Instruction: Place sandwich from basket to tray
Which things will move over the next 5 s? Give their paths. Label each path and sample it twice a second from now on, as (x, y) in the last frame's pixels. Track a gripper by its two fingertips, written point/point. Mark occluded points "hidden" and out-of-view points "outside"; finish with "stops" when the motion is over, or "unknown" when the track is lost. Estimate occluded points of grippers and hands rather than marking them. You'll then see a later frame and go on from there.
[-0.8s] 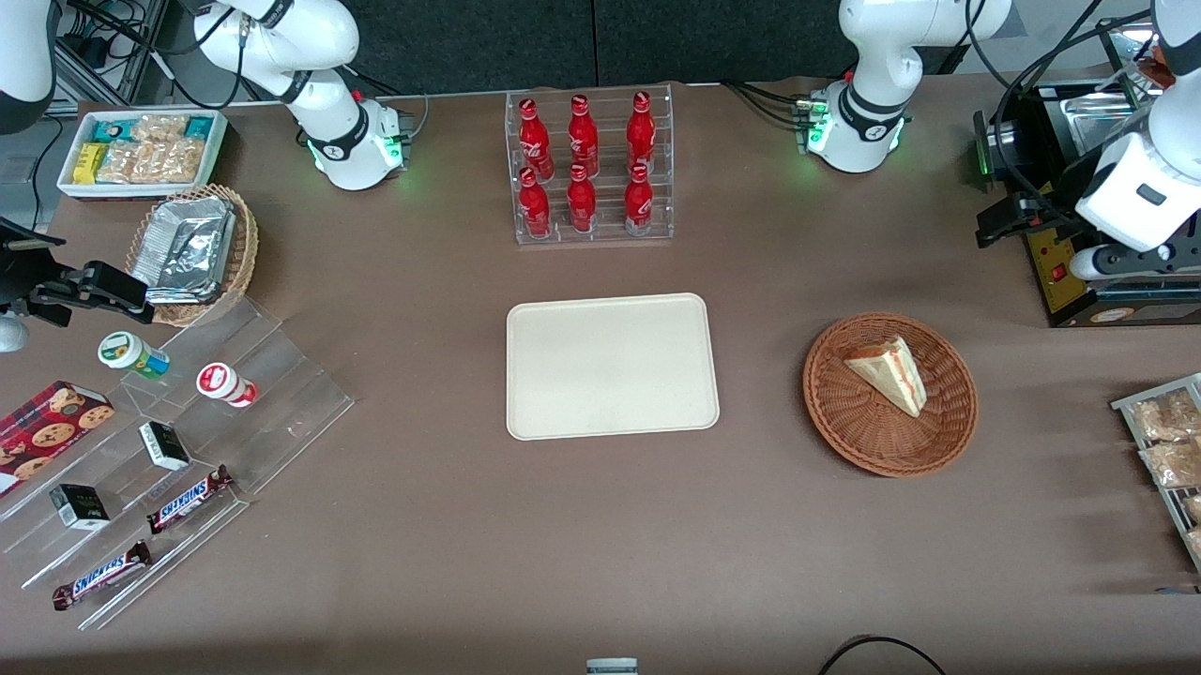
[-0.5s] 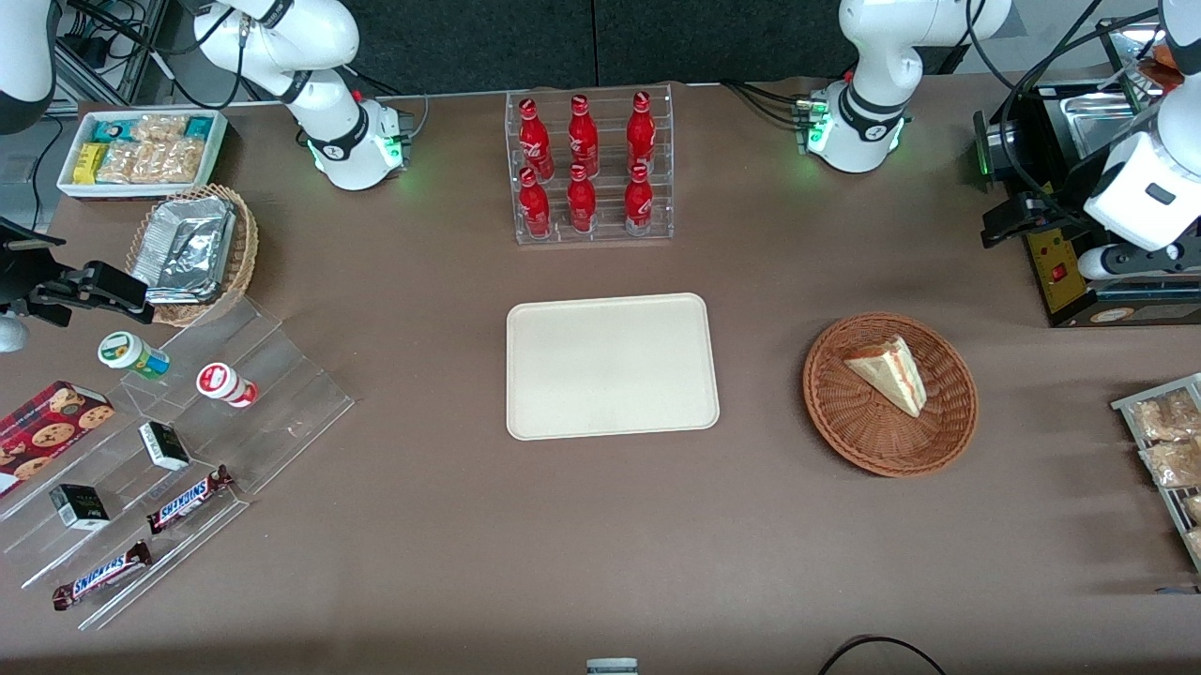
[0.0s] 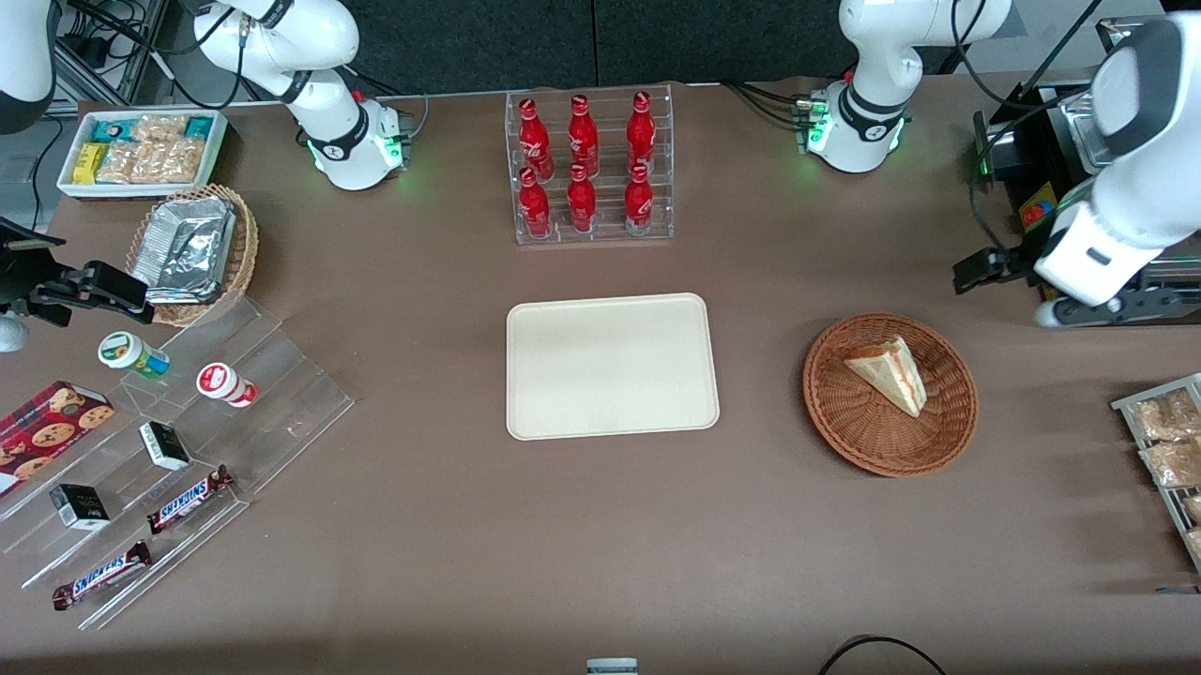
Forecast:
triangular sandwich: (891, 373) (891, 373) (891, 373) (891, 373) (891, 376) (888, 381) (815, 384) (699, 379) (631, 369) (616, 364) (616, 364)
gripper: (959, 288)/(1025, 280) (923, 345)/(969, 317) (892, 372)/(926, 337) (883, 373)/(913, 338) (878, 368)/(888, 353) (886, 367)/(891, 360) (818, 362)/(826, 356) (686, 349)/(695, 347) (625, 343)/(633, 341) (614, 345)/(623, 344) (609, 346)/(625, 344)

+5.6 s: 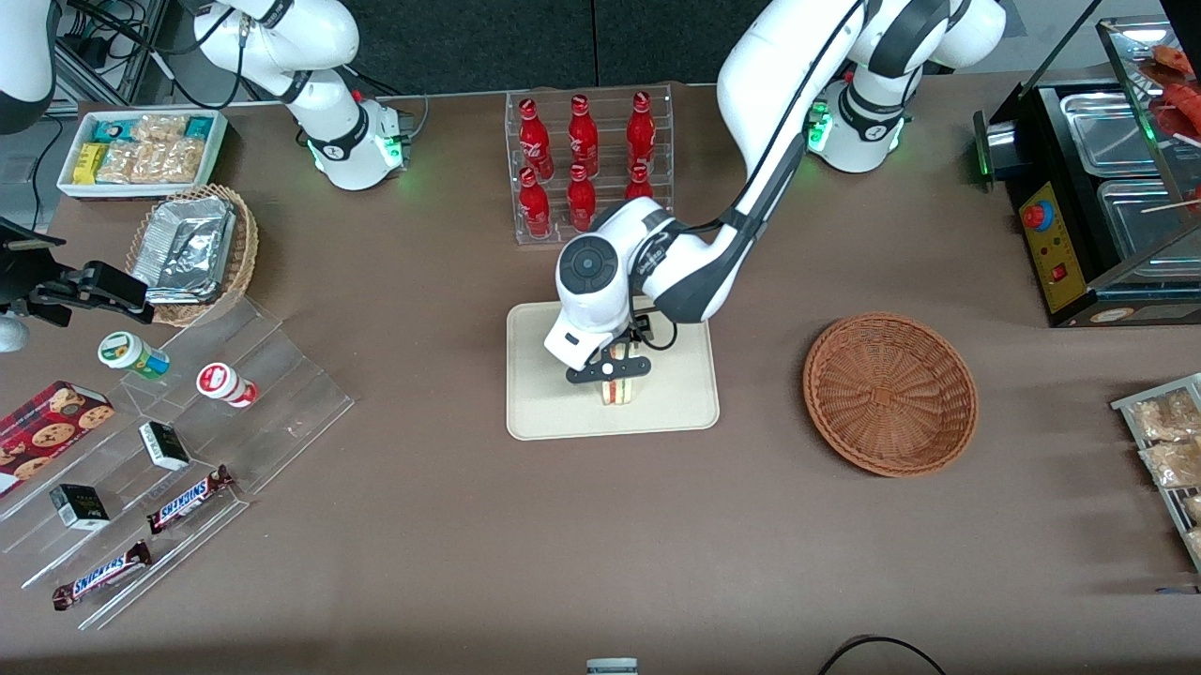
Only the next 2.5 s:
gripper: (584, 352)/(634, 344) (629, 358)/(684, 344) (738, 404)/(795, 383) (820, 413)/(879, 392) (876, 341)/(941, 334) (932, 283)/(1000, 277)

